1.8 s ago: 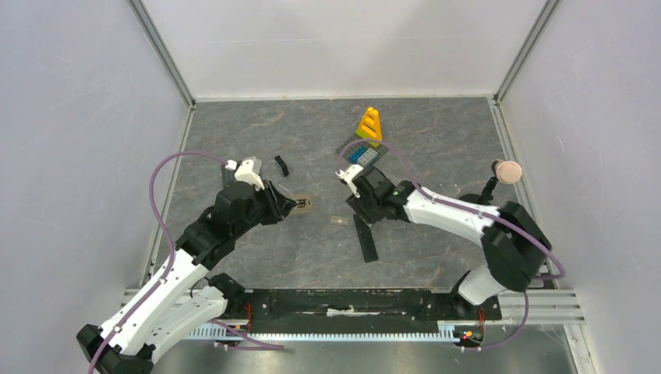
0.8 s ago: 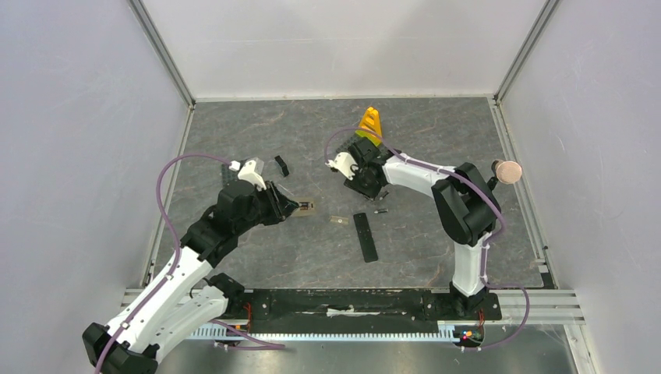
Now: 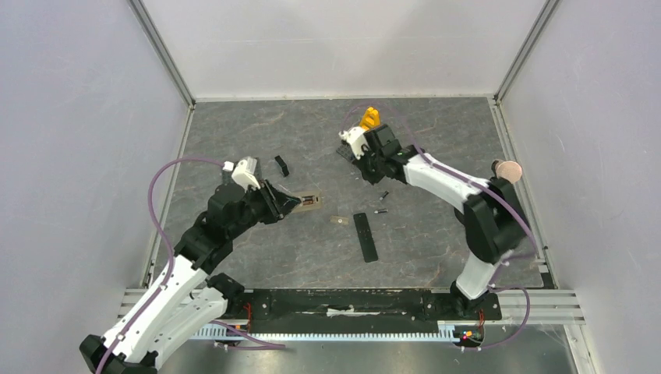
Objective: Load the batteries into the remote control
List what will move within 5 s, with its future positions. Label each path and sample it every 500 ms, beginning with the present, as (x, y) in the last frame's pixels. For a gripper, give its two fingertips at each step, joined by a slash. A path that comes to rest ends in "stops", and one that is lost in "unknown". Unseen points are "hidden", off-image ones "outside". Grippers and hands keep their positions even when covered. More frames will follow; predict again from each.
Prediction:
beige remote control: (299, 205) (312, 194) (309, 181) stops
small black battery: hidden (362, 162) (333, 170) (312, 167) (309, 167) (308, 169) stops
robot's left gripper: (294, 200)/(298, 199) (301, 195)/(302, 193) (299, 182)/(298, 181) (296, 178)/(295, 176) stops
robot's right gripper: (365, 176)/(366, 175) (362, 154)/(363, 154) (336, 156)/(337, 156) (318, 159)/(319, 159) (318, 166)/(319, 166) (314, 161)/(315, 161) (310, 161)/(311, 161) (310, 162)/(311, 161) (308, 163)/(310, 162) (307, 164)/(314, 162) (307, 162)/(317, 160)

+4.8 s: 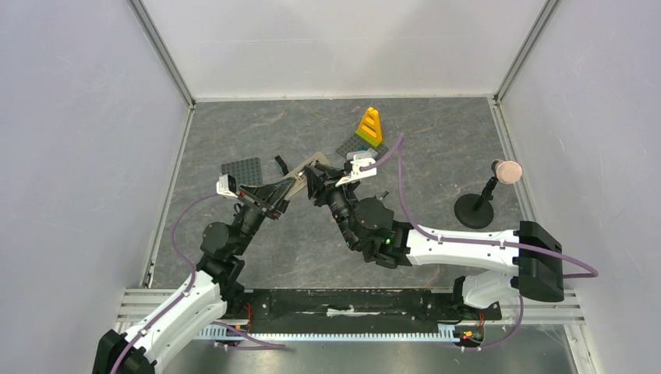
beige remote control: (305, 177) (306, 181) (307, 185) (316, 197) (319, 207) stops
small black battery: (307, 172) (309, 175) (311, 179) (321, 192) (324, 203) stops
robot's left gripper: (295, 179)/(292, 177) (294, 180)/(292, 178) (296, 185)/(293, 183) (310, 201)/(308, 198) (313, 206)/(311, 204) stops
robot's right gripper: (307, 163)/(316, 162) (311, 153)/(322, 151) (314, 148)/(342, 144) (328, 177)/(350, 171) (330, 200)/(348, 195) (332, 201)/(347, 197) stops

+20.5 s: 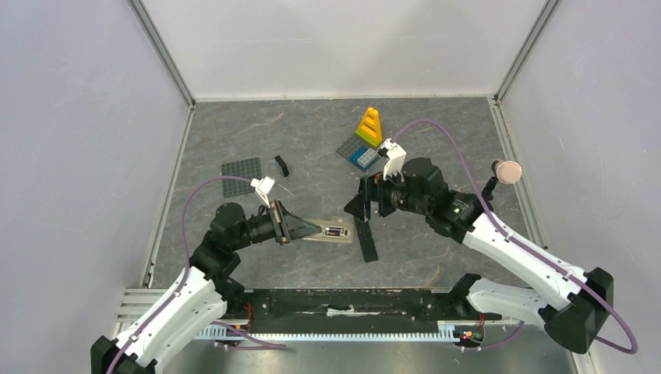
beige remote control: (326, 230) (321, 245) (319, 250) (319, 250) (319, 251) (319, 251) (323, 241) (327, 229) (328, 217) stops
small black battery: (335, 230) (330, 246) (328, 251) (328, 251) (328, 252) (328, 252) (332, 241) (335, 227) (334, 215) stops
robot's left gripper: (318, 228)/(320, 227) (316, 244)/(319, 242) (316, 246)/(319, 245) (316, 246)/(319, 245) (315, 247)/(318, 246) (315, 247)/(318, 246) (315, 246)/(318, 245) (319, 230)/(320, 229) (320, 213)/(320, 211) stops
robot's right gripper: (346, 207)/(367, 197) (348, 210)/(365, 205) (328, 208)/(345, 207) (324, 213)/(333, 213) (328, 216)/(334, 216) (331, 216)/(332, 216) (329, 206)/(329, 206) (334, 195)/(334, 195) (326, 205)/(326, 205) (334, 204)/(334, 204) (342, 199)/(343, 201)

